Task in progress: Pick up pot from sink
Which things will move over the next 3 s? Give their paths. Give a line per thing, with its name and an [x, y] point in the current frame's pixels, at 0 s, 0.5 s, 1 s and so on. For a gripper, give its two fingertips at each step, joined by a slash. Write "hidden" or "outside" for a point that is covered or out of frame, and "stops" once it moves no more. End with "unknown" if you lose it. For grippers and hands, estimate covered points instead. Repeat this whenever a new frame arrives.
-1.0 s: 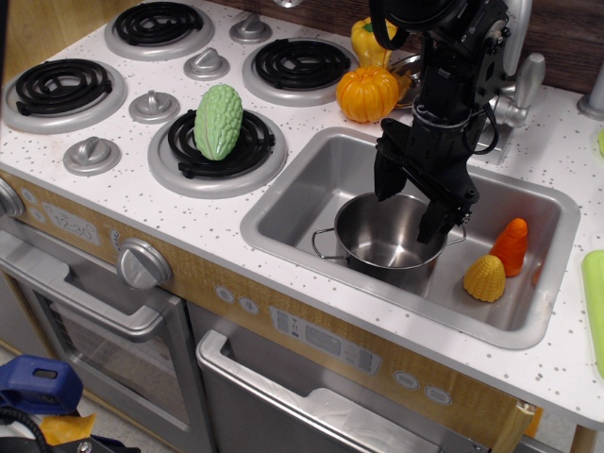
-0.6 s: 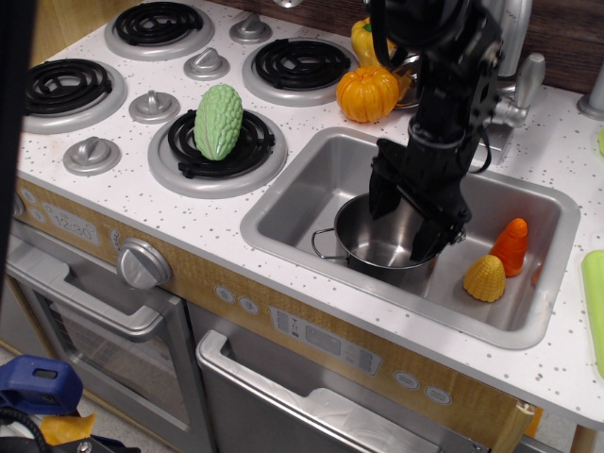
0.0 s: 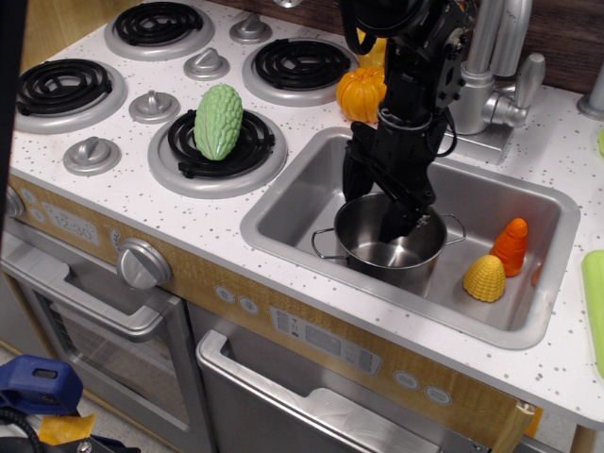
black robot gripper: [351, 204]/[386, 241] [343, 200]/[378, 236] [334, 196]/[371, 232] [320, 193]/[358, 228] [323, 202]/[361, 237] [332, 214]/[354, 234] [341, 216]/[348, 223]

